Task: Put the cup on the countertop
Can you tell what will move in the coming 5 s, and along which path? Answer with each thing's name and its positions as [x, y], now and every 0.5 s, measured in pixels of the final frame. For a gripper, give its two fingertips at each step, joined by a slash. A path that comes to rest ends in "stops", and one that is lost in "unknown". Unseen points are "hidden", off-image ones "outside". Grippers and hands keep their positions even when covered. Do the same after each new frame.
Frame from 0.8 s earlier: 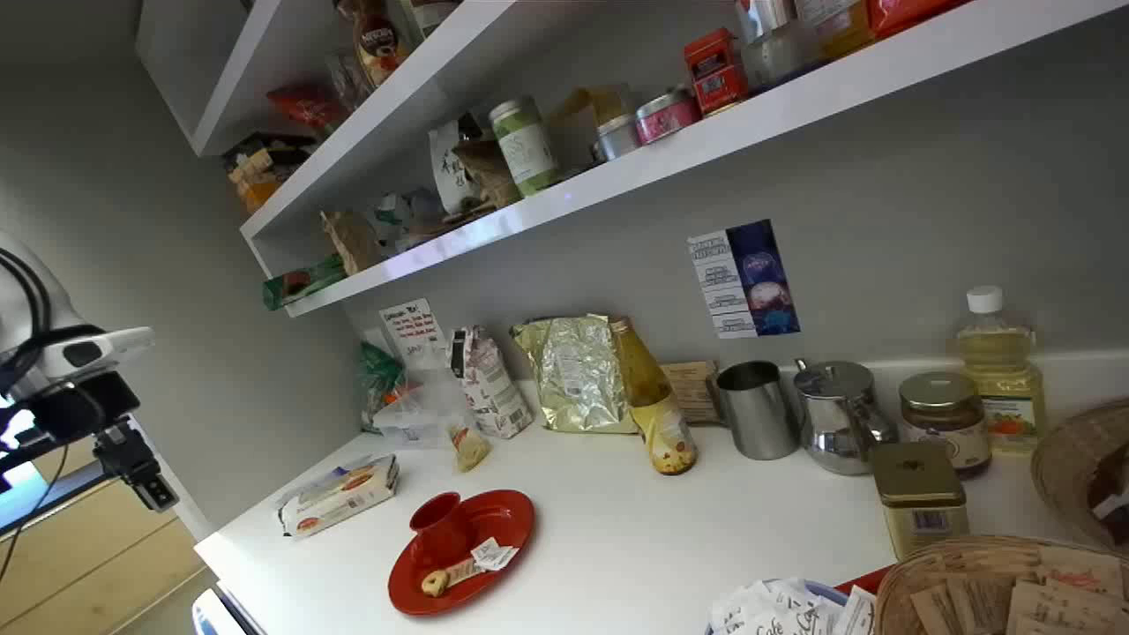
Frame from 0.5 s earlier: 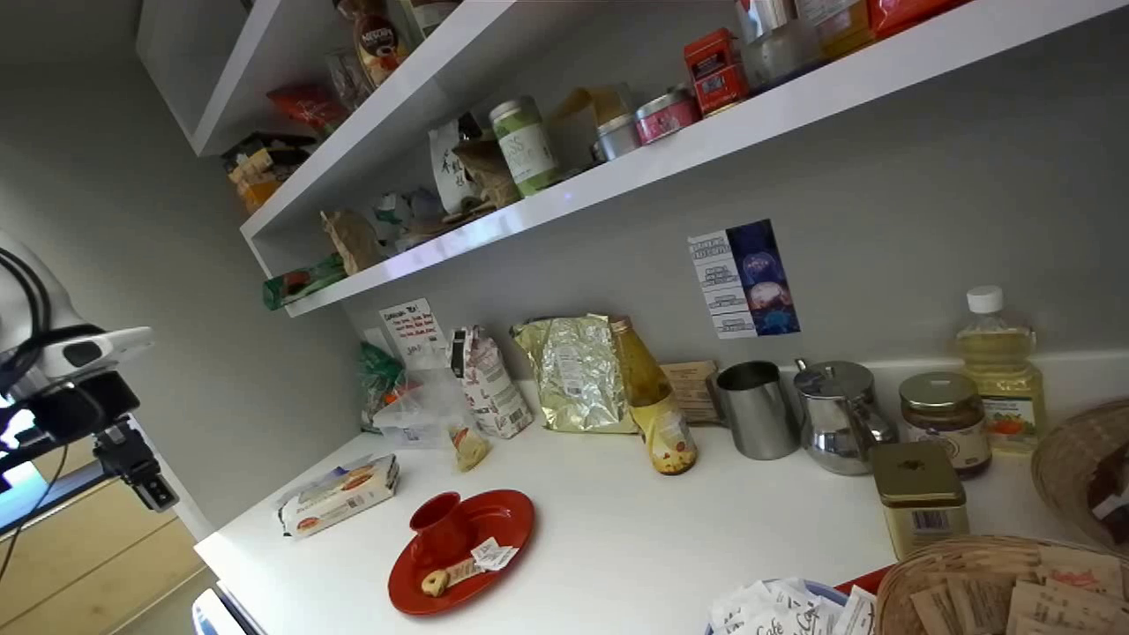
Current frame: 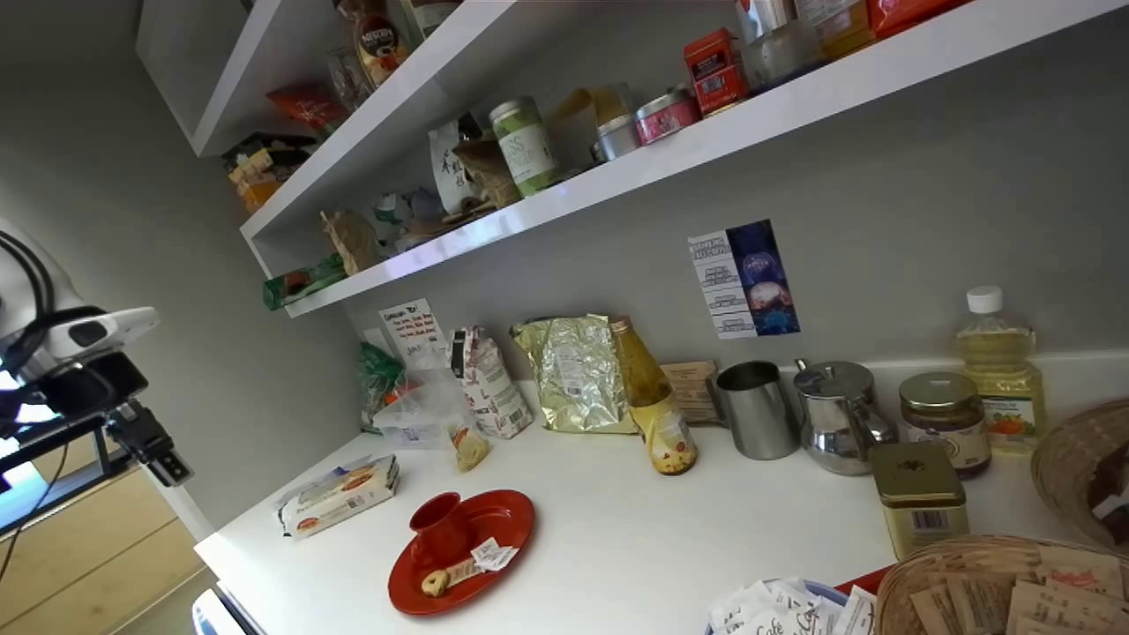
gripper: [183, 482]/[176, 484] [280, 409]/[261, 421] [339, 446]/[310, 459] [375, 474]/[344, 484] [393, 498]/[363, 508] [417, 502]/[393, 507] [422, 511]/[403, 512] [424, 516]/[407, 515] [423, 517]/[408, 513] [422, 533]/[408, 526] [421, 540]/[409, 534]

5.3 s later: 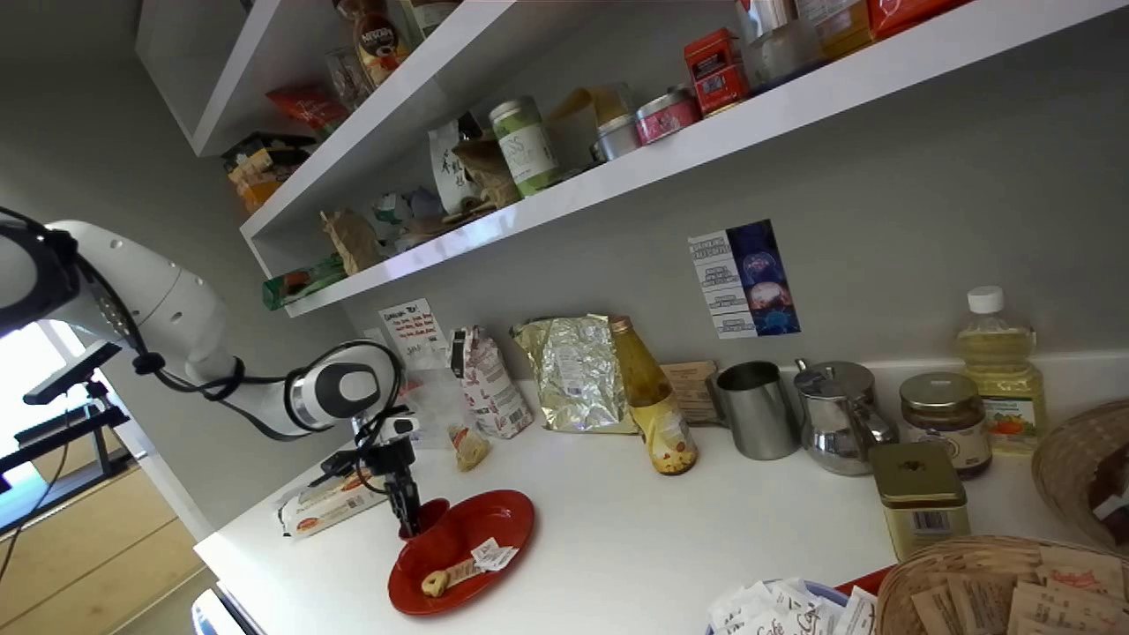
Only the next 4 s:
red mug: [432, 534] [420, 539] [414, 527] [394, 492] [365, 492] [365, 507] [368, 513] [372, 519] [374, 524]
gripper: [419, 543]/[412, 540] [416, 543]/[415, 542] [412, 528]/[411, 528] [385, 495]/[384, 495] [356, 494]/[355, 494] [355, 511]/[353, 511] [362, 525]/[360, 525] [367, 527]/[358, 529] [368, 518]/[349, 522]

